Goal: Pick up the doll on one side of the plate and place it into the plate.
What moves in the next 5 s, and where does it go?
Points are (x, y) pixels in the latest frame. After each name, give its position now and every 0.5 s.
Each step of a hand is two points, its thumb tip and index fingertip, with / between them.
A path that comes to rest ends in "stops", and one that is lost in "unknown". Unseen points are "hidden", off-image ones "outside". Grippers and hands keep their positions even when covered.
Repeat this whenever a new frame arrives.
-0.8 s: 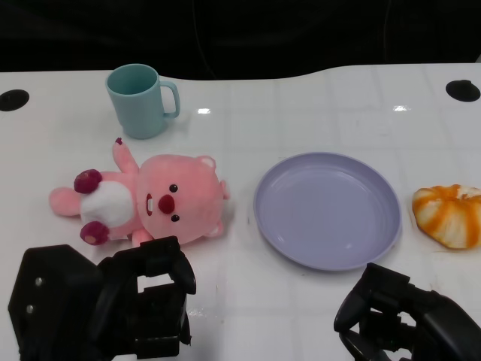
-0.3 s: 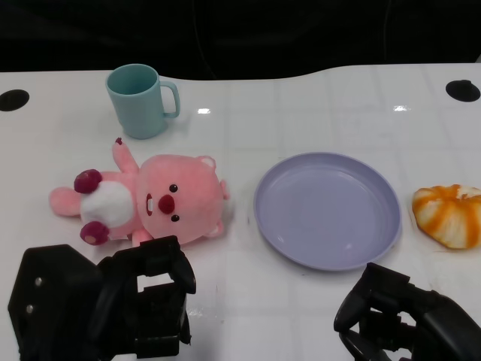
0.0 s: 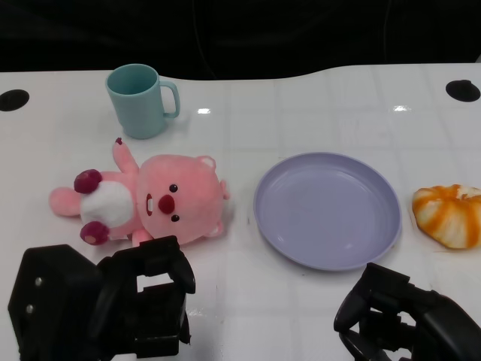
pink plush doll: (149, 201) (149, 201) (149, 201) (149, 201) (149, 201) (149, 200) (151, 194) (145, 191) (148, 202) (163, 194) (187, 177)
left robot hand: (186, 341)/(192, 292) (186, 329)/(194, 283) (174, 290)/(179, 222) (162, 251)/(164, 161) (138, 235)/(140, 139) (125, 229)/(129, 152) (127, 221)/(134, 158) (126, 215)/(131, 163) (130, 225)/(133, 178) (141, 219)/(144, 170) (163, 200)/(168, 150)

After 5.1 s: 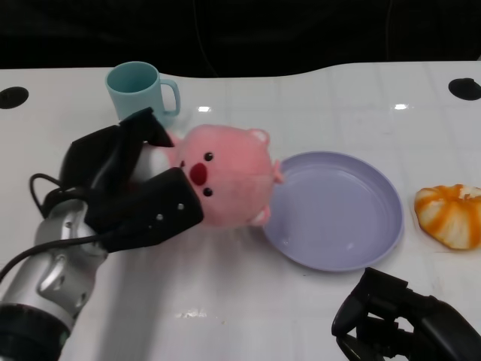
pink plush doll: (192, 173) (260, 162) (287, 172) (314, 181) (329, 187) stops
left robot hand: (168, 196)/(173, 146) (232, 180)/(239, 132) (257, 190)/(265, 133) (283, 200)/(292, 135) (291, 207)/(304, 126) (281, 204)/(286, 124) (260, 213)/(266, 145) (224, 241)/(243, 201) (203, 294)/(216, 252) (193, 335)/(199, 286) (192, 344)/(198, 294)
right robot hand: (339, 338)/(335, 334) (332, 345)/(328, 340) (329, 348)/(325, 343) (325, 350)/(322, 345) (324, 350)/(320, 346) (328, 351)/(324, 346) (331, 352)/(327, 347) (332, 352)/(328, 347) (333, 349)/(329, 344) (337, 345)/(333, 341) (342, 343)/(338, 338)

